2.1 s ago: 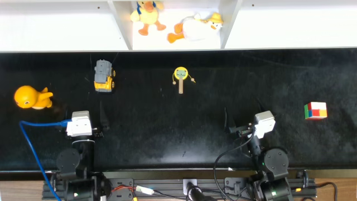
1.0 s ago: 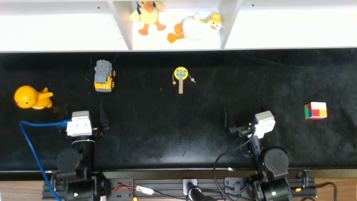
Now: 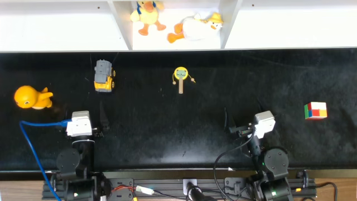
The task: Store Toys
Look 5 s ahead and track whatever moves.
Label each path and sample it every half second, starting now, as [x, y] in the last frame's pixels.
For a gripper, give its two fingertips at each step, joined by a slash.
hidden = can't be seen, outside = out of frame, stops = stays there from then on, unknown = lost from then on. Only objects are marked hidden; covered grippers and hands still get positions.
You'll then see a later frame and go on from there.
orange toy dinosaur: [33, 98] [33, 98] [33, 98] [33, 98] [33, 98] [33, 98] [33, 98] [33, 98] [33, 98] [32, 97] [30, 88]
robot's left gripper: [69, 104]/[100, 102] [69, 104]/[100, 102] [67, 105]/[98, 102] [51, 109]/[85, 102] [18, 95]/[51, 80] [11, 101]/[42, 84] outside/[24, 93] [5, 110]/[36, 101] [16, 103]/[43, 97] [25, 98]/[35, 96] [19, 90]/[25, 87]

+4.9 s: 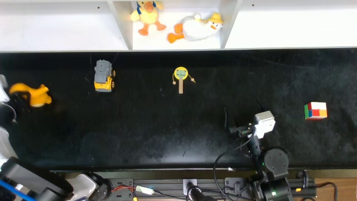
orange toy dinosaur: [31, 95] [27, 56] [28, 40] [31, 30] [34, 28] stops
robot's left gripper: [24, 96]/[30, 93] [17, 55]/[24, 54] [25, 38]/[31, 36] [26, 28]/[32, 27] [29, 29]/[33, 28] [20, 31]/[46, 25] [17, 37]/[46, 30] [30, 69]/[60, 58] [84, 82]/[112, 79] [85, 83]/[112, 79] [89, 83]/[115, 79]

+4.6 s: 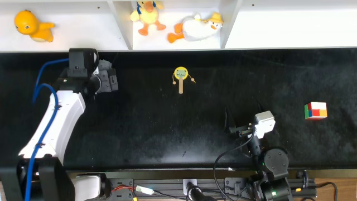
grey and yellow toy truck: [104, 76] [104, 76] [104, 75] [100, 71] [88, 49] [86, 35] stops
robot's left gripper: [85, 82]/[112, 78] [90, 83]/[116, 79] [97, 83]/[111, 80] [93, 90]/[108, 88] [83, 64]/[98, 62] [77, 45]/[93, 44] [77, 41]/[95, 39] [71, 53]/[99, 49] [64, 90]/[98, 88] [63, 102]/[98, 100] [52, 99]/[87, 94]

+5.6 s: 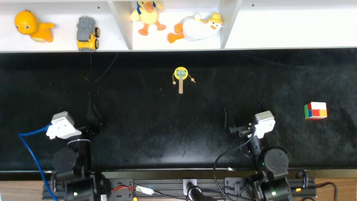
robot's right gripper: [227, 107]/[257, 99] [227, 107]/[257, 99] [227, 107]/[257, 99] [227, 107]/[257, 99] [227, 106]/[255, 100] [218, 112]/[237, 109] [213, 106]/[239, 101] [190, 93]/[217, 82] [178, 98]/[203, 91] [171, 97]/[195, 95] [167, 90]/[186, 88]

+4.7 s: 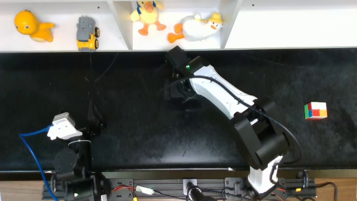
yellow rattle drum: [181, 78] hidden hidden hidden hidden [217, 75] [251, 64] [254, 48] [256, 32] [257, 26] [257, 27]
robot's right gripper: [169, 95]/[192, 93] [171, 89]/[185, 87] [177, 89]/[183, 89] [180, 92]/[184, 92] [187, 94]/[191, 93] [220, 97]/[224, 97] [253, 77]/[257, 78] [262, 47]/[265, 46] [258, 39]/[261, 38] [253, 37]/[256, 37] [244, 36]/[263, 36]

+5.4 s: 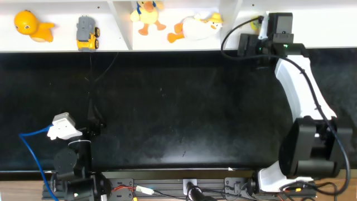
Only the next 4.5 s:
multicoloured puzzle cube: hidden [316, 111] [316, 111] [316, 111] [316, 111] [316, 111] [316, 111] [315, 113] [315, 114] [322, 106]
robot's right gripper: [242, 45]/[269, 46] [274, 60]/[301, 77] [284, 85]/[306, 109] [329, 94]/[344, 123] [327, 94]/[340, 121] [318, 101]/[329, 127] [314, 103]/[324, 128] [312, 108]/[319, 125] [313, 110]/[318, 123] [314, 109]/[321, 121]

